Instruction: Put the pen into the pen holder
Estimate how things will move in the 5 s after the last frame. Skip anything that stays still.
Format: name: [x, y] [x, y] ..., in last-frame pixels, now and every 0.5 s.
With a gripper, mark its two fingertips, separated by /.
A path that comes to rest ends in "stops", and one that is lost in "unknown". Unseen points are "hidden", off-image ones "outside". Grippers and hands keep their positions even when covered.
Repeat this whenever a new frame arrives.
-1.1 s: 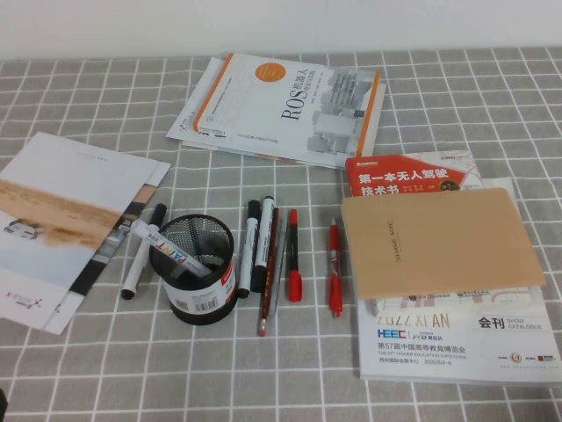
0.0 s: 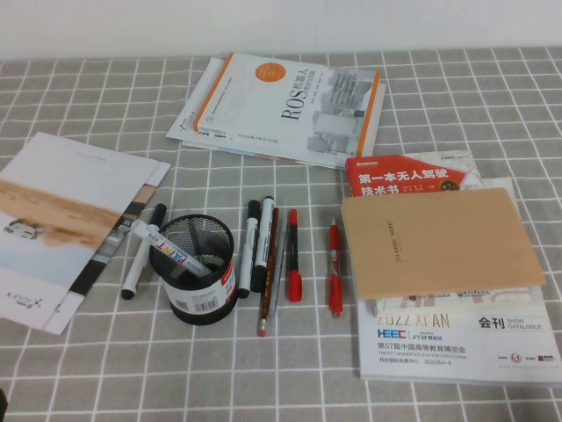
black pen with red cap: [294, 255] [294, 255] [294, 255] [294, 255] [294, 255] [294, 255] [294, 255] [294, 255] [296, 211] [298, 156] [300, 112]
robot's right gripper: outside outside outside [545, 289]/[545, 289] [403, 301]/[403, 301] [287, 233]/[287, 233] [281, 225]/[290, 224] [289, 235]/[307, 232] [291, 262]/[308, 258] [310, 224]/[315, 222] [289, 117]/[296, 117]

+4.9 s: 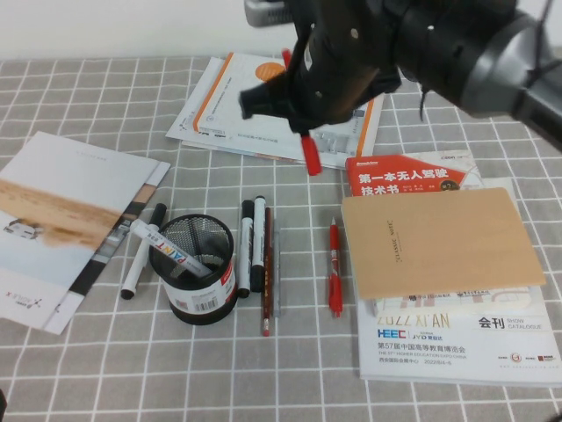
black pen with red cap: [300, 113] [297, 109] [209, 140] [198, 187] [186, 234] [182, 253] stops
robot's right gripper: [298, 122]/[304, 121] [292, 127]/[297, 127] [206, 159]/[211, 156] [183, 207]/[187, 203] [169, 205]/[184, 190] [171, 167]/[171, 167] [286, 161]/[287, 161] [438, 159]/[438, 159] outside outside outside

